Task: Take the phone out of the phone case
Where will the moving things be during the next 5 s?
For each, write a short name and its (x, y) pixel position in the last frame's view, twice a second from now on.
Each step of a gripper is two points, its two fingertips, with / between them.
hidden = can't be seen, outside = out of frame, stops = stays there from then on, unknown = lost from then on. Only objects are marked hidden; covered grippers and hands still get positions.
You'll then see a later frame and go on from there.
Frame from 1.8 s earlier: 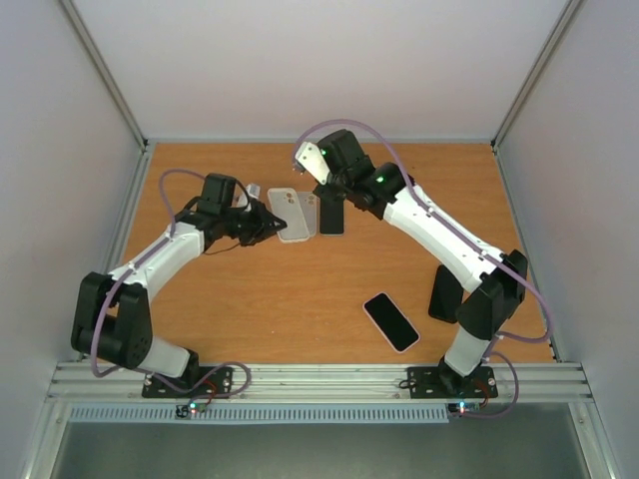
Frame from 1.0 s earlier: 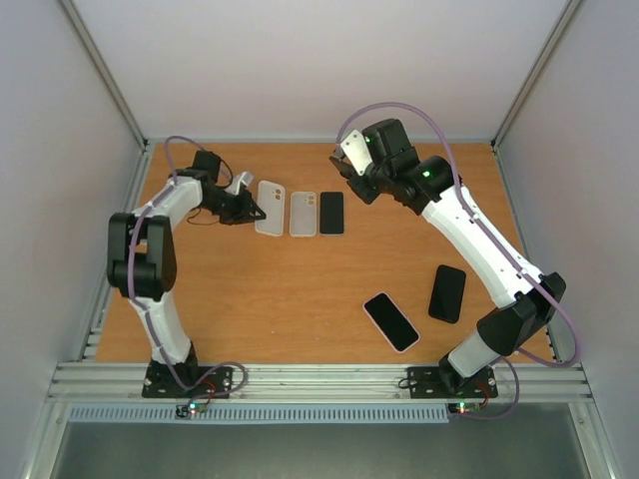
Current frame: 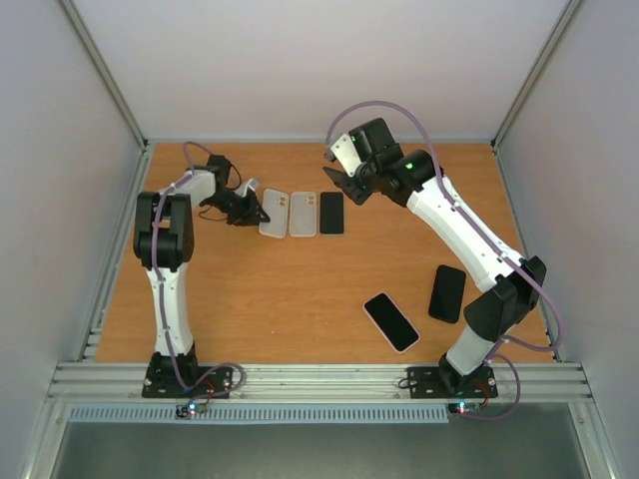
black phone: (338, 179) (336, 174) (322, 162) (302, 156) (281, 158) (267, 156) (265, 157) (261, 151) (299, 168) (308, 164) (310, 164)
robot's left gripper: (266, 222)/(269, 220) (247, 220)/(263, 215) (240, 185)/(257, 179) (254, 165)/(262, 148) (257, 165)/(261, 144) (261, 159)/(262, 154) (260, 156)/(261, 154) (258, 149)/(258, 148) (295, 166)/(295, 166) (305, 162)/(305, 162) (307, 162)/(307, 162)
robot's right gripper: (351, 174)/(352, 173) (349, 171)/(351, 169) (349, 166)/(350, 164) (309, 155)/(310, 153) (285, 169)/(285, 168) (273, 172)/(273, 171) (277, 188)/(276, 163) (298, 198)/(313, 155) (322, 196)/(343, 172) (324, 184)/(330, 181) (323, 180)/(324, 180)

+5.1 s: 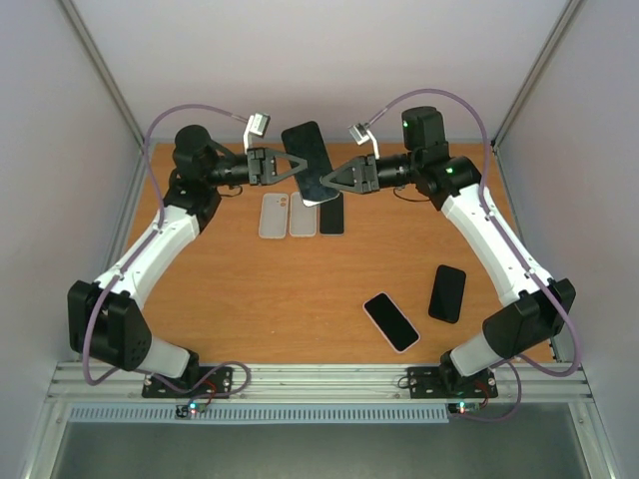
black phone: (310, 164) (338, 163) (363, 182) (366, 201) (364, 206) (363, 206) (363, 211) stops
robot's left gripper: (307, 162)/(307, 162) (294, 155)/(302, 154) (264, 157)/(283, 156) (264, 165)/(283, 164) (263, 165)/(283, 164) (263, 166)/(283, 163) stops
robot's right gripper: (323, 180)/(323, 180) (354, 170)/(355, 170) (371, 195)/(372, 195) (371, 210)/(372, 211) (370, 215)/(371, 215) (368, 214)/(370, 215) (368, 220)/(371, 222) (368, 220)/(377, 225) (370, 215)/(393, 222) (388, 247)/(410, 240) (393, 306)/(409, 293)

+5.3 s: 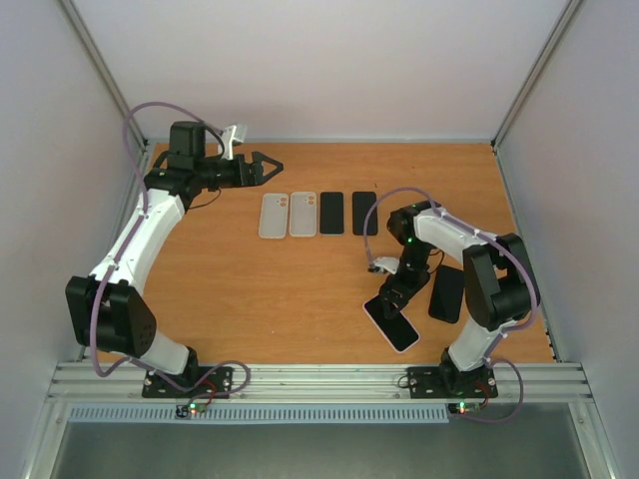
black phone: (391, 322) (391, 323) (388, 325) (385, 328) (383, 326) (354, 309) (341, 302) stops
pink phone case: (391, 322) (391, 323) (388, 325) (385, 328) (383, 326) (354, 309) (341, 302) stops
robot's left gripper: (259, 168)/(281, 166) (259, 168)/(281, 166) (259, 168)/(281, 166) (259, 168)/(281, 165) (256, 168)/(278, 164) (237, 165)/(261, 159) (229, 169)/(254, 163) (260, 203)/(281, 221) (302, 274)/(298, 309) (308, 284)/(301, 318) (322, 290)/(314, 322)
robot's right gripper: (392, 318)/(407, 299) (382, 324)/(395, 300) (380, 333)/(387, 302) (373, 338)/(380, 305) (372, 334)/(378, 306) (335, 313)/(333, 287) (329, 305)/(326, 272) (358, 246)/(376, 219) (375, 223)/(399, 211) (379, 220)/(402, 211) (381, 218)/(404, 211)

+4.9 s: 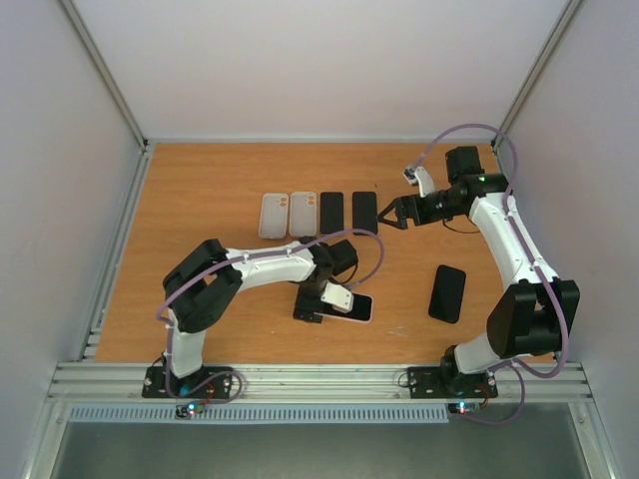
black phone: (343, 305) (345, 308) (349, 298) (352, 237) (359, 189) (360, 187) (363, 191) (361, 191) (358, 190) stops
pink phone case: (343, 305) (345, 308) (349, 298) (352, 237) (359, 189) (360, 187) (363, 191) (361, 191) (358, 190) stops
robot's left gripper: (318, 289)/(310, 322) (336, 289)/(328, 320) (339, 287)/(336, 314) (328, 227)/(340, 253) (334, 191)/(355, 214) (339, 191)/(362, 210) (336, 192)/(362, 213) (316, 196)/(343, 221) (297, 206)/(309, 221) (309, 215)/(317, 226) (311, 211)/(319, 220)
robot's right gripper: (381, 219)/(404, 211) (381, 217)/(404, 211) (391, 205)/(415, 202) (394, 187)/(417, 195) (362, 198)/(379, 207) (358, 188)/(365, 192) (359, 189)/(362, 191) (370, 182)/(371, 184) (364, 178)/(364, 179) (355, 185)/(354, 185) (353, 187)/(353, 187)

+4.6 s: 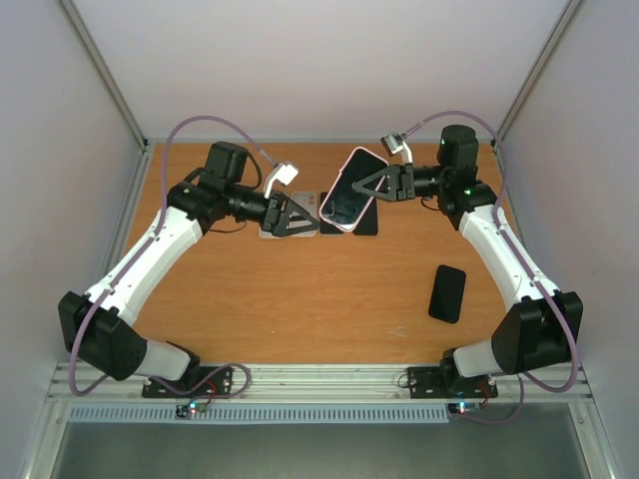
black phone: (353, 190) (353, 192) (350, 195) (352, 194) (352, 198) (352, 200) (352, 199) (349, 202) stops
pink phone case: (353, 190) (353, 192) (350, 195) (352, 194) (352, 198) (352, 200) (352, 199) (349, 202) stops
robot's left gripper: (309, 214)/(318, 224) (311, 210)/(319, 217) (306, 204)/(316, 209) (308, 209)/(313, 216) (312, 215)/(318, 226) (311, 216)/(318, 225) (311, 215)/(318, 223) (308, 213)/(315, 219) (305, 208)/(314, 213) (301, 211)/(303, 222) (310, 211)/(310, 220)
robot's right gripper: (354, 186)/(354, 185) (353, 188)/(353, 188) (350, 191)/(350, 191) (352, 191)/(352, 190) (353, 196)/(352, 195) (352, 197)/(352, 196) (352, 197)/(351, 196) (350, 197)/(350, 196) (345, 205)/(344, 204) (347, 200)/(346, 199) (346, 200)/(345, 199)

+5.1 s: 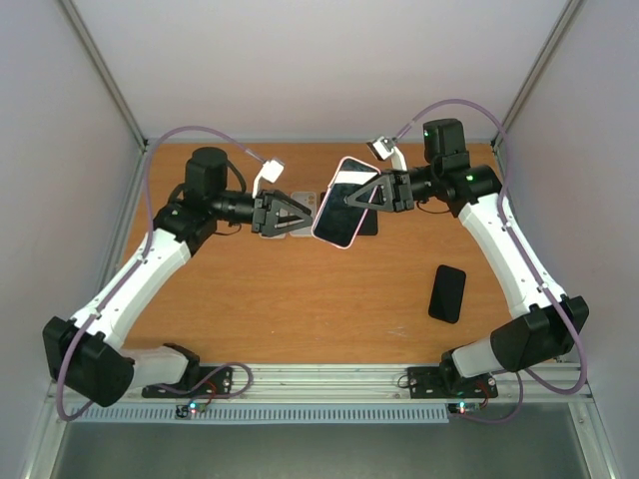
black phone: (345, 203) (345, 203) (346, 203) (346, 203) (344, 205) (336, 214) (336, 217) (336, 195) (335, 199) (326, 195) (312, 201)
pink phone case: (345, 203) (345, 203) (346, 203) (346, 203) (344, 205) (336, 214) (336, 217) (336, 195) (335, 199) (326, 196) (312, 202)
robot's left gripper: (311, 212)/(312, 221) (312, 215)/(312, 224) (313, 215)/(313, 224) (313, 216)/(314, 225) (312, 216)/(315, 223) (318, 222)/(317, 227) (322, 227)/(320, 229) (322, 204)/(322, 204) (321, 209)/(321, 208) (311, 202)/(311, 201) (300, 208)/(301, 207)
robot's right gripper: (346, 200)/(345, 199) (346, 200)/(345, 199) (346, 200)/(345, 199) (346, 200)/(345, 199) (342, 203)/(341, 202) (333, 214)/(333, 213) (334, 217)/(333, 216) (336, 191)/(334, 190) (344, 199)/(344, 198) (352, 185)/(363, 178) (336, 194)/(350, 176)

